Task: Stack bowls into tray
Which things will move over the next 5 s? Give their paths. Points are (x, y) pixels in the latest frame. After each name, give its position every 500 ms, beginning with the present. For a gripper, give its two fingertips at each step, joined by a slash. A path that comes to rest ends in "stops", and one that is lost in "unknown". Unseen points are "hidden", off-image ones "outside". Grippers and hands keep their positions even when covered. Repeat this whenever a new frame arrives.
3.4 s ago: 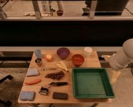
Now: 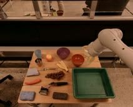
robot's right gripper: (87, 64)/(81, 49) (83, 62)/(78, 48) (79, 60)/(76, 50) (75, 58)/(71, 50) (69, 56)/(66, 51) (74, 62)/(68, 49) (80, 64)/(75, 51) (81, 61)/(75, 49) (83, 62)/(76, 51) (82, 63)/(75, 52) (81, 64)/(74, 54)

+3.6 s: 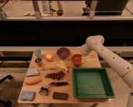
robot's right gripper: (81, 61)/(75, 50) (83, 62)/(76, 51) (82, 63)/(74, 53) (81, 64)/(74, 54) (84, 65)/(77, 55) (85, 65)/(78, 55) (84, 65)/(78, 55) (83, 65)/(76, 56) (84, 66)/(76, 57) stops

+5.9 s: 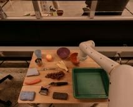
red bowl: (76, 59) (76, 59) (76, 58) (77, 57) (78, 54) (74, 49) (71, 44) (67, 43) (63, 44) (61, 44) (61, 45)
robot's right gripper: (81, 65)/(76, 59) (81, 65)/(76, 59) (79, 62)/(79, 62) (80, 61)/(80, 61) (82, 59)/(82, 58) (77, 54)/(76, 53) (75, 50)/(75, 49) (70, 48)/(70, 48) (66, 49)/(66, 48) (65, 49)/(65, 49) (65, 49)/(65, 49)

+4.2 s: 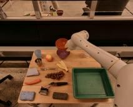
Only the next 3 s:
red bowl: (62, 44) (61, 45) (61, 45) (59, 46) (60, 47) (61, 48) (62, 48)
robot's right gripper: (66, 49)/(65, 48) (65, 49)/(65, 49) (65, 49)/(65, 49) (63, 51)/(62, 50) (63, 51)/(62, 50) (64, 52)/(64, 51) (65, 52)/(65, 52)

